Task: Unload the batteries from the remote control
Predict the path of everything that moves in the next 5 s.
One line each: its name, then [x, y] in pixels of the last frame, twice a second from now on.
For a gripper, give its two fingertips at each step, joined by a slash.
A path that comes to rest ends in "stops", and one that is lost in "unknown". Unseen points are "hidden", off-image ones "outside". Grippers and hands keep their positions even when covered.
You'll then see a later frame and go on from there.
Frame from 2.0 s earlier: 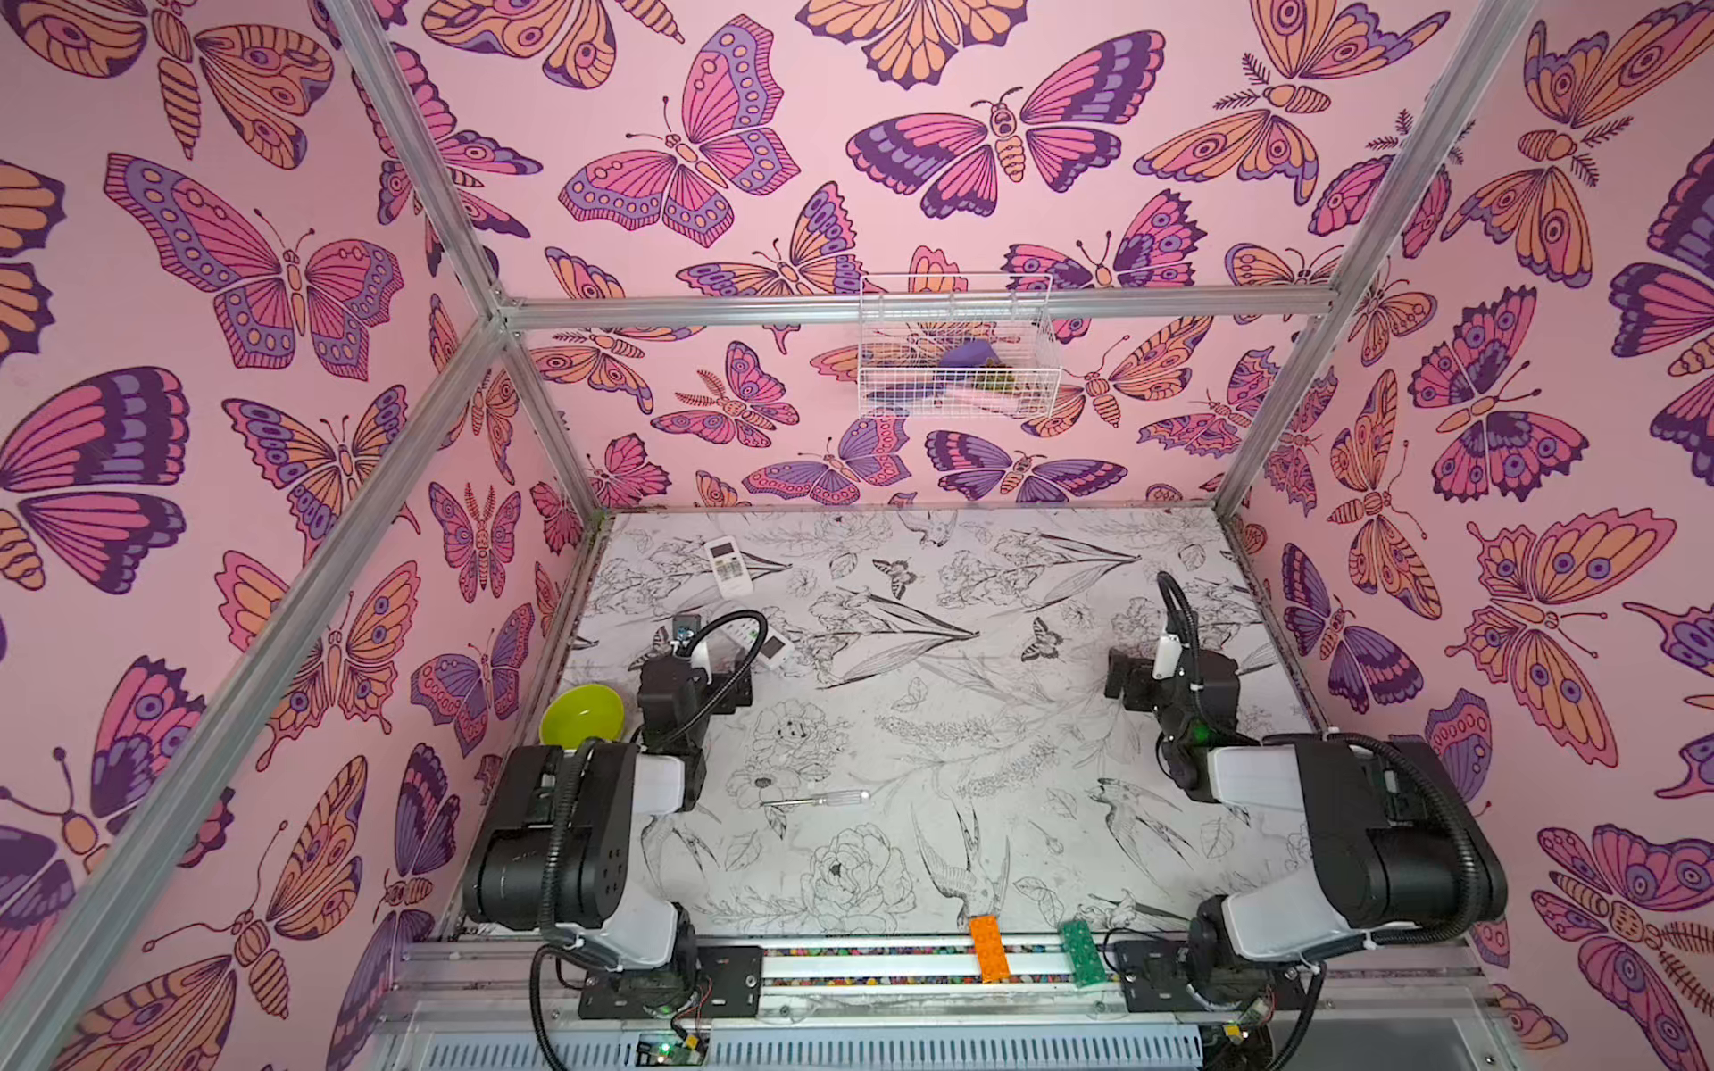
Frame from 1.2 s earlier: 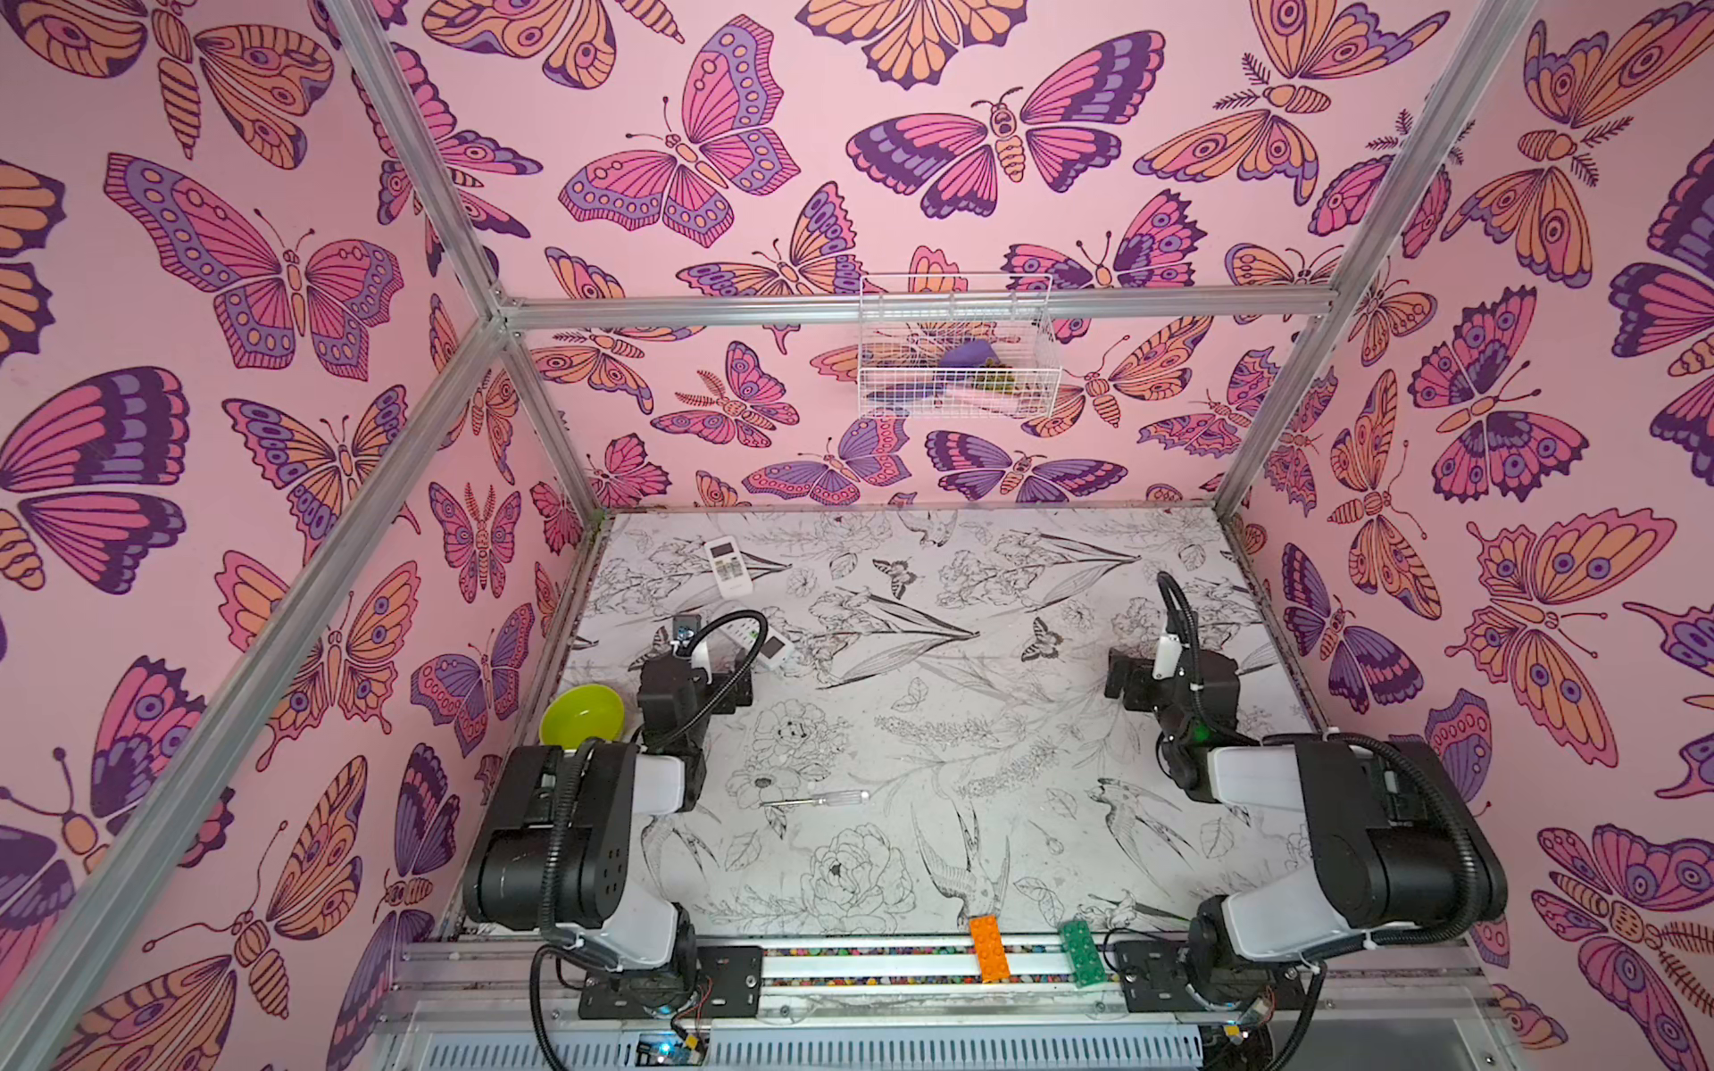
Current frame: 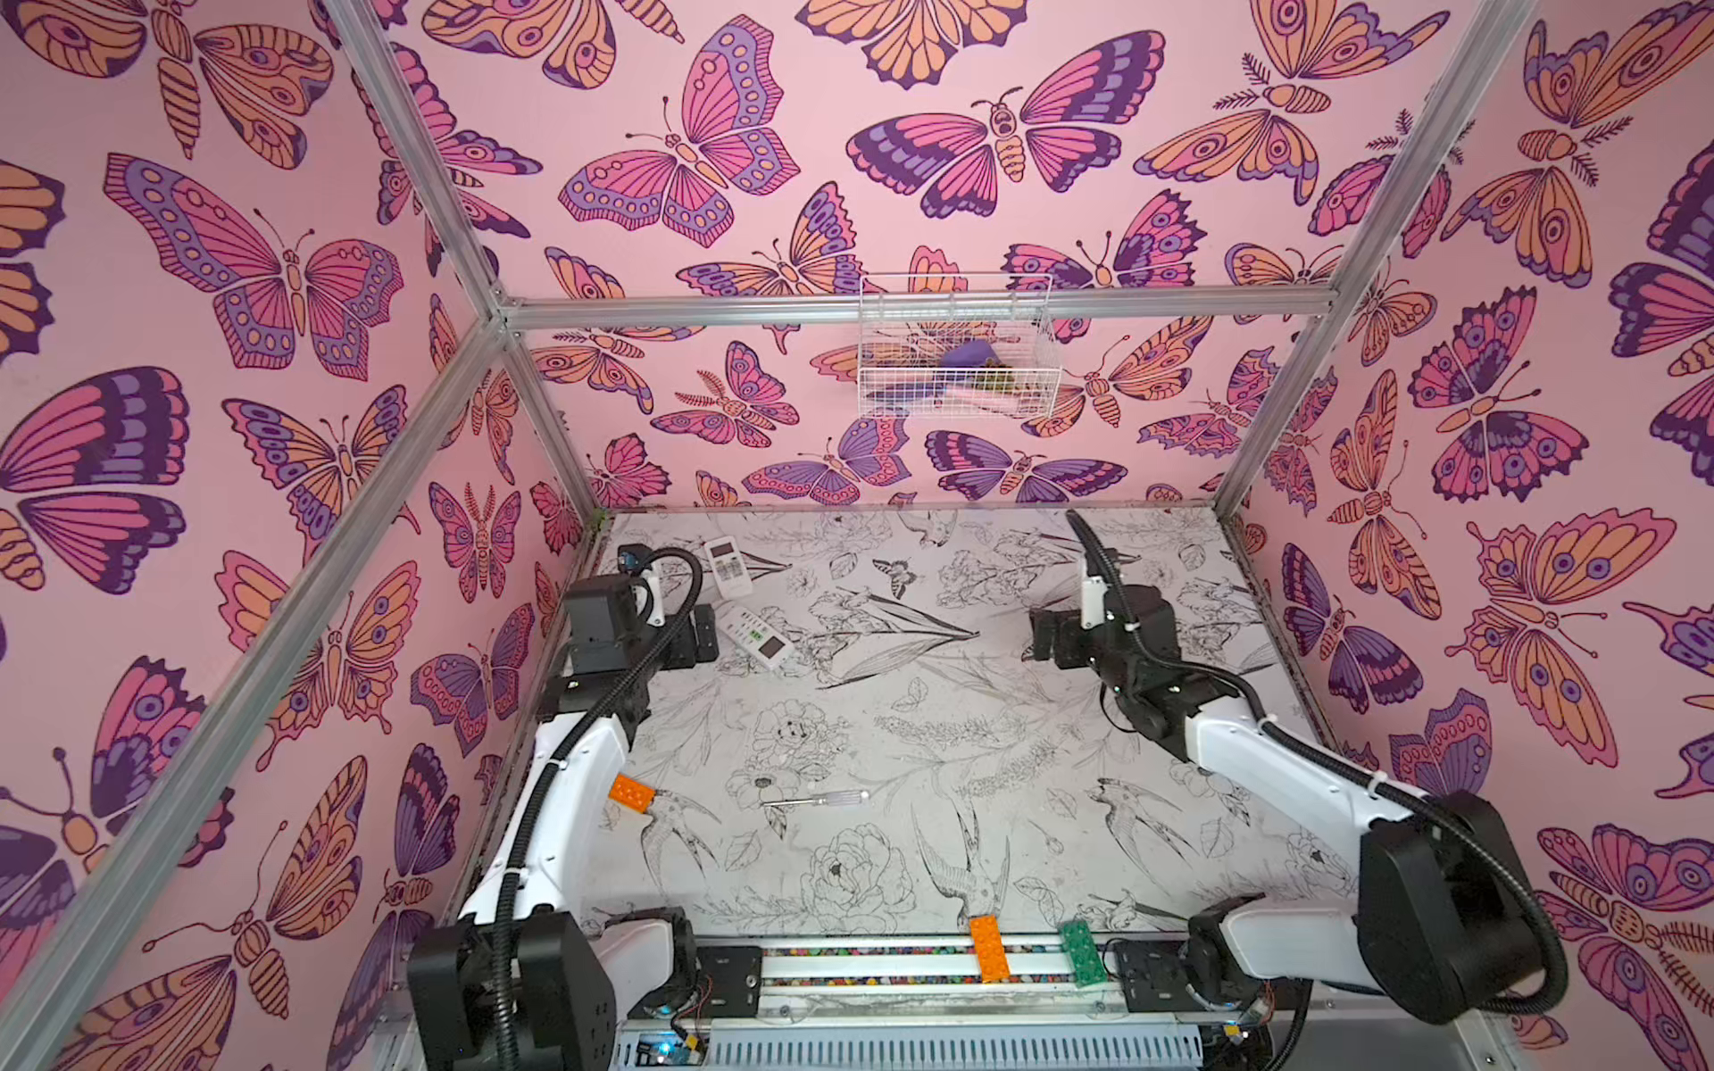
white remote control: [761, 640] [761, 640] [761, 640] [761, 640] [761, 640] [761, 640] [762, 641] [779, 652] [815, 673] [843, 687] [870, 702]
robot's left gripper: [640, 620]/[711, 614] [650, 628]/[719, 620] [650, 628]/[718, 619] [655, 627]/[723, 620] [656, 628]/[724, 622] [656, 628]/[725, 622] [656, 628]/[725, 622] [656, 631]/[725, 626] [661, 631]/[729, 637] [703, 634]/[762, 663] [802, 651]/[817, 707]
robot's right gripper: [1034, 612]/[1099, 605] [897, 640]/[951, 616] [814, 688]/[862, 658] [770, 679]/[817, 649] [751, 668]/[788, 646] [751, 673]/[786, 651] [759, 673]/[787, 653] [774, 683]/[800, 664] [848, 716]/[872, 694] [886, 734]/[906, 714] [897, 738]/[914, 721]

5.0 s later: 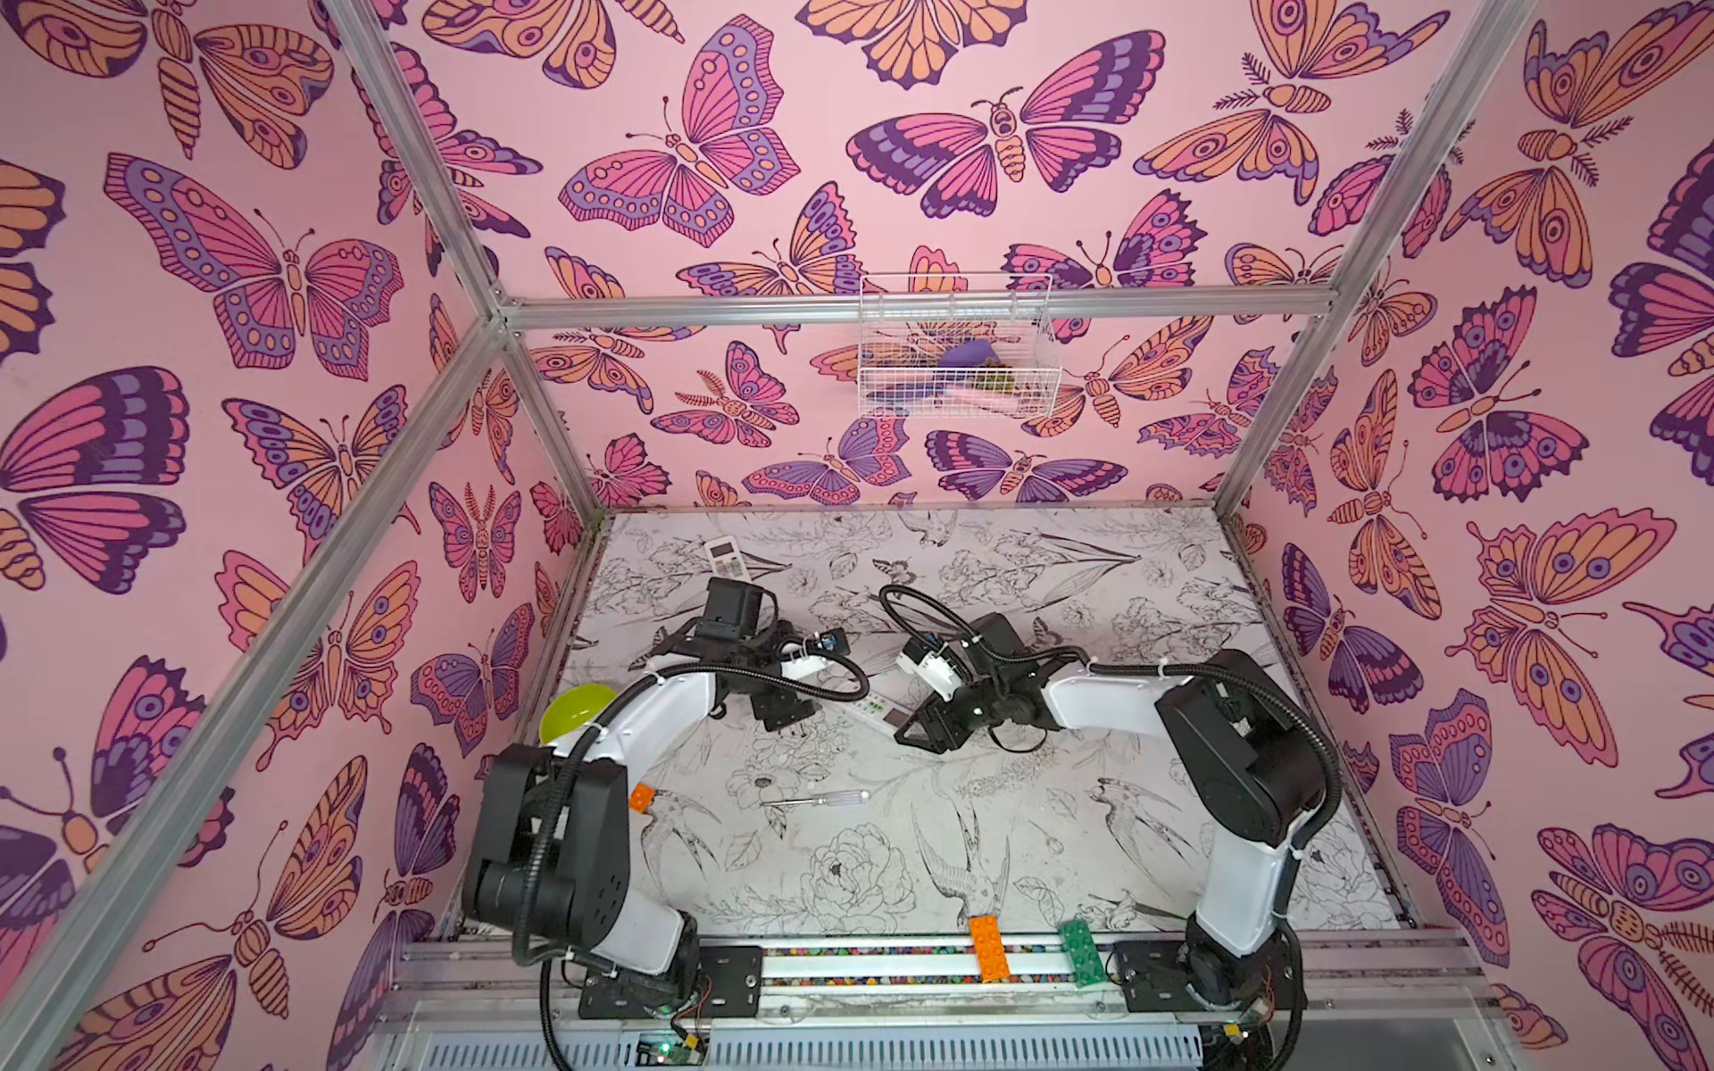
white remote control: [870, 702] [873, 706] [873, 705] [873, 702] [882, 695] [898, 638] [916, 605] [925, 636] [919, 659] stops
white battery cover: hidden hidden hidden hidden hidden hidden hidden [894, 652] [889, 678] stops
robot's left gripper: [802, 651]/[817, 707] [823, 669]/[820, 712] [839, 680]/[834, 706] [842, 681]/[839, 696] [842, 672]/[840, 684] [855, 641]/[855, 653] [870, 607]/[874, 620] [875, 673]/[880, 684] [872, 684]/[877, 695] stops
robot's right gripper: [897, 738]/[914, 721] [899, 746]/[916, 730] [900, 744]/[917, 728] [904, 737]/[922, 721] [936, 706]/[975, 671] [1013, 646]/[1076, 619] [1034, 613]/[1100, 593] [999, 656]/[1039, 610] [958, 657]/[970, 620] [932, 663]/[933, 642] [930, 661]/[929, 649]

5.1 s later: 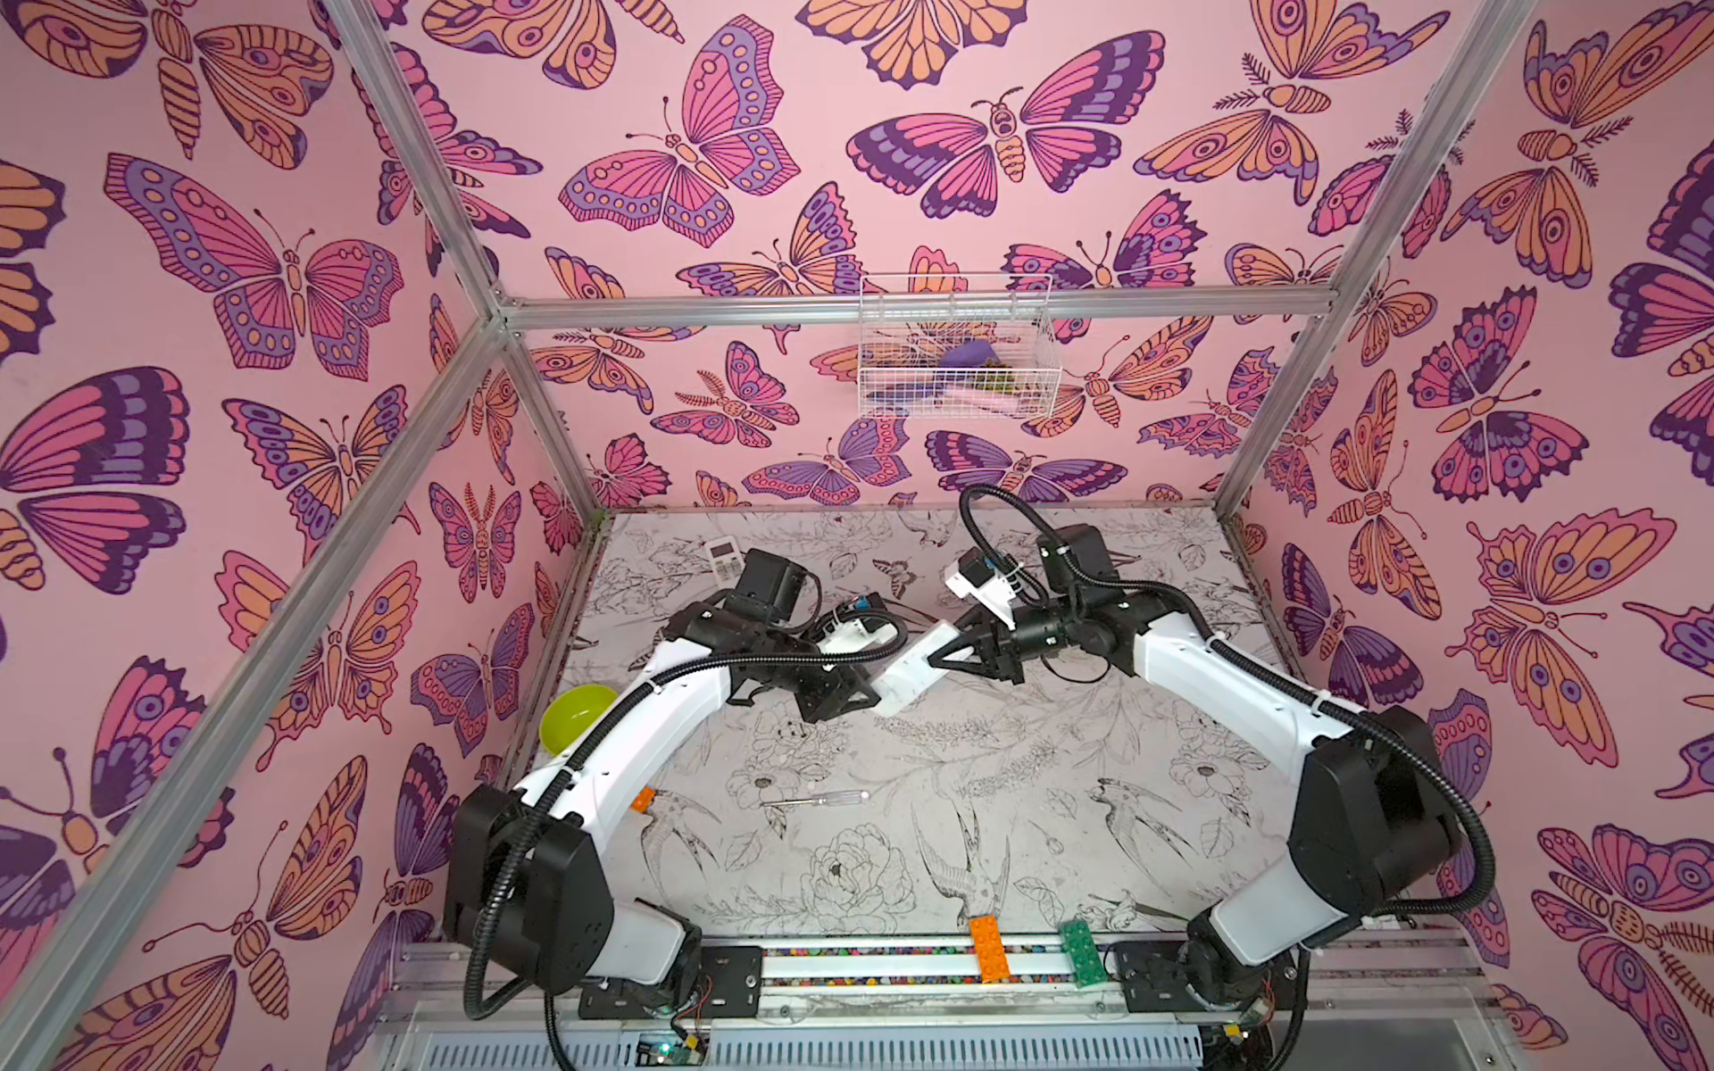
white battery cover: [889, 691] [886, 689] [884, 656] [875, 656] [867, 656] [864, 656] [862, 656] [859, 656] [847, 653] [815, 647] [805, 668]
robot's left gripper: [868, 680]/[877, 701] [820, 639]/[847, 676] [790, 619]/[829, 638] [808, 631]/[845, 629] [824, 663]/[862, 653] [836, 669]/[865, 659] [844, 664]/[863, 657] [844, 655]/[852, 653] [842, 651]/[846, 649] [818, 640]/[821, 639] [789, 651]/[793, 651]

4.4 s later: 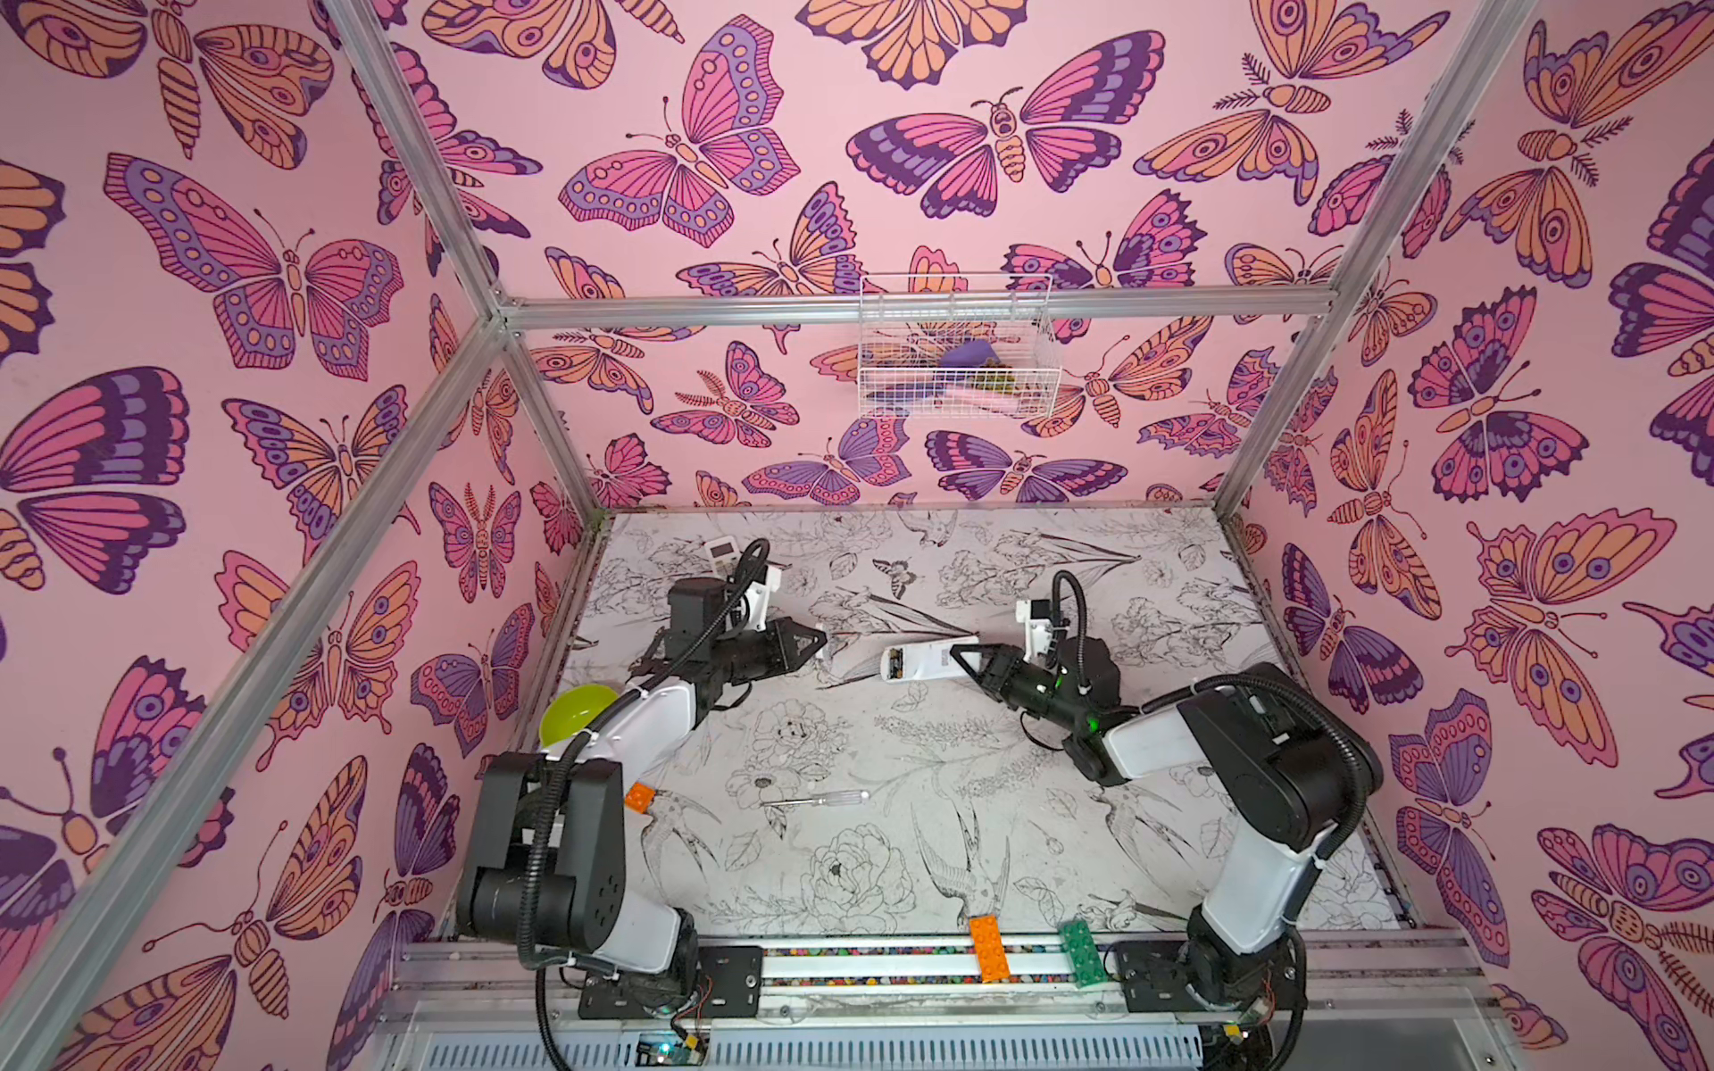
white remote control: [929, 659] [930, 670] [931, 681] [936, 690] [942, 697] stops
white battery cover: [817, 643] [807, 664] [797, 685] stops
robot's left gripper: [822, 639]/[825, 638] [794, 648]/[798, 648] [791, 683]/[795, 684] [797, 689]/[800, 691] [797, 687]/[801, 689] [793, 695]/[812, 705] [767, 654]/[804, 671] [734, 637]/[789, 655] [719, 635]/[779, 651] stops
robot's right gripper: [951, 651]/[954, 654] [953, 658]/[956, 661] [952, 663]/[956, 666] [957, 687]/[960, 690] [958, 692]/[962, 695] [967, 696]/[973, 700] [968, 694]/[978, 700] [971, 690]/[985, 698] [981, 680]/[999, 691] [1010, 694]/[1029, 704] [1014, 728]/[1015, 729]

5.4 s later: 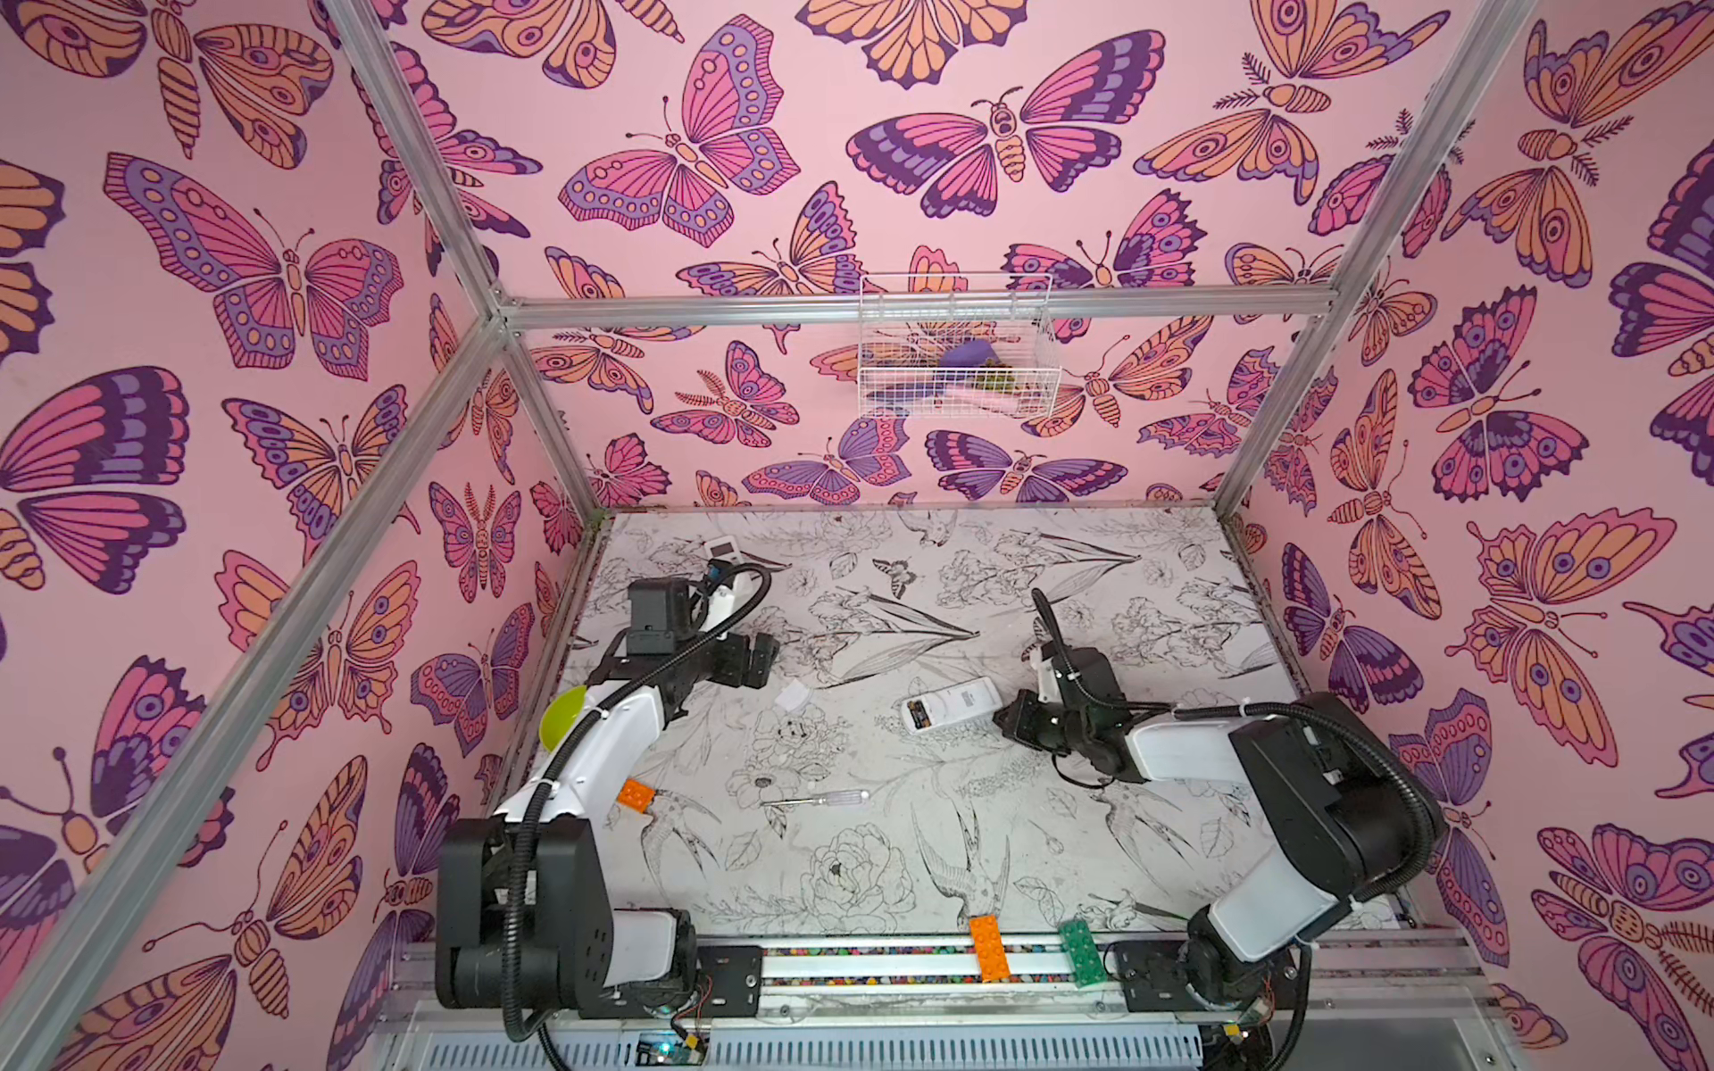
white remote control: [951, 704] [947, 701] [942, 698] [935, 698] [921, 701] [908, 706] [894, 717] stops
robot's right gripper: [995, 718]/[995, 719] [974, 695]/[975, 696] [961, 695]/[961, 695] [962, 702]/[962, 702] [951, 697]/[953, 697] [917, 693]/[919, 693] [894, 698]/[902, 696] [871, 750]/[878, 727] [856, 814]/[855, 784] [857, 824]/[856, 797] [858, 825]/[856, 799]

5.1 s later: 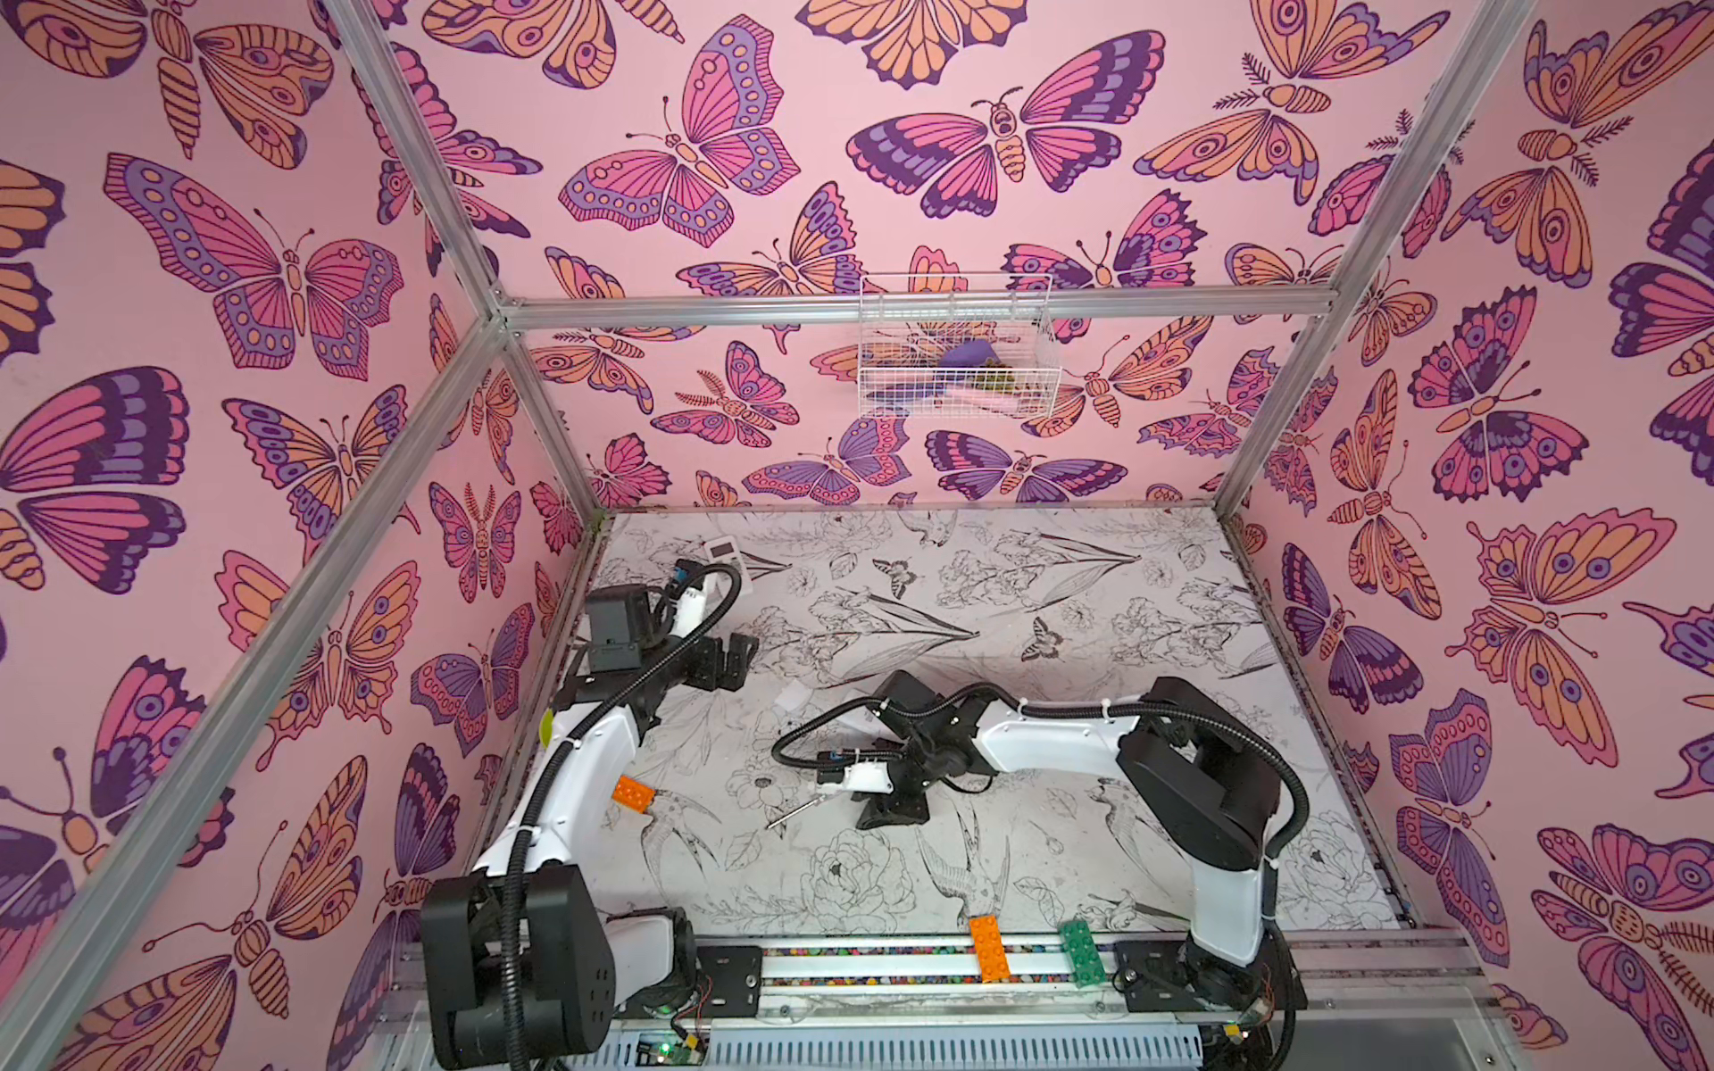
thin clear-handled screwdriver: [817, 798] [811, 798] [814, 797] [817, 776] [840, 704] [851, 676] [861, 648] [863, 637] [862, 637] [890, 618] [919, 613]
robot's left gripper: [695, 629]/[755, 643] [690, 629]/[751, 643] [688, 630]/[749, 643] [688, 631]/[748, 643] [728, 606]/[773, 616] [764, 613]/[794, 617] [791, 623]/[813, 629] [807, 635]/[821, 639] [819, 641]/[820, 642] [812, 637]/[813, 637] [803, 626]/[804, 626]
robot's right gripper: [859, 828]/[856, 801] [840, 801]/[834, 770] [847, 803]/[842, 778] [853, 788]/[850, 777] [875, 701]/[875, 690] [881, 659]/[883, 650] [880, 652]/[882, 643] [879, 650]/[881, 641] [880, 648]/[883, 639] [881, 659]/[894, 623] [946, 621]/[988, 585]

